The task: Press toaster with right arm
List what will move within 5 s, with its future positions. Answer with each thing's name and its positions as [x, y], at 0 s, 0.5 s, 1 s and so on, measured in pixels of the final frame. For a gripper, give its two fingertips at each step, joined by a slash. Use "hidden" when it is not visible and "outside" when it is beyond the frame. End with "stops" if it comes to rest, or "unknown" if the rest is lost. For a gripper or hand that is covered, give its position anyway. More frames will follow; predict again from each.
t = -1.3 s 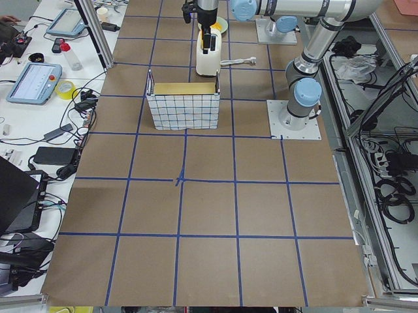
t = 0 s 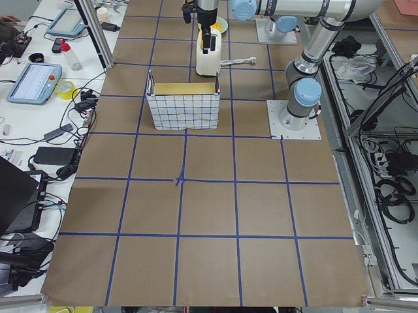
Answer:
right gripper: outside outside outside outside [209, 34]/[209, 34] [209, 38]/[209, 38] [209, 41]/[209, 41] [209, 44]/[209, 44] stops

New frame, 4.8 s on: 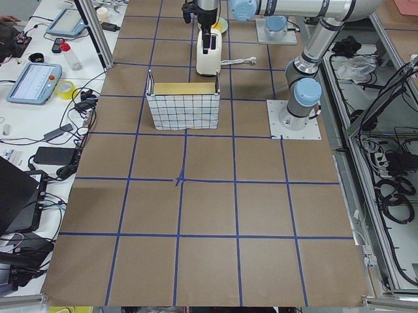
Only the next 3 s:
right gripper: [209, 48]/[209, 48] [209, 42]/[209, 42] [209, 36]/[209, 36] [209, 31]/[209, 31] outside outside outside

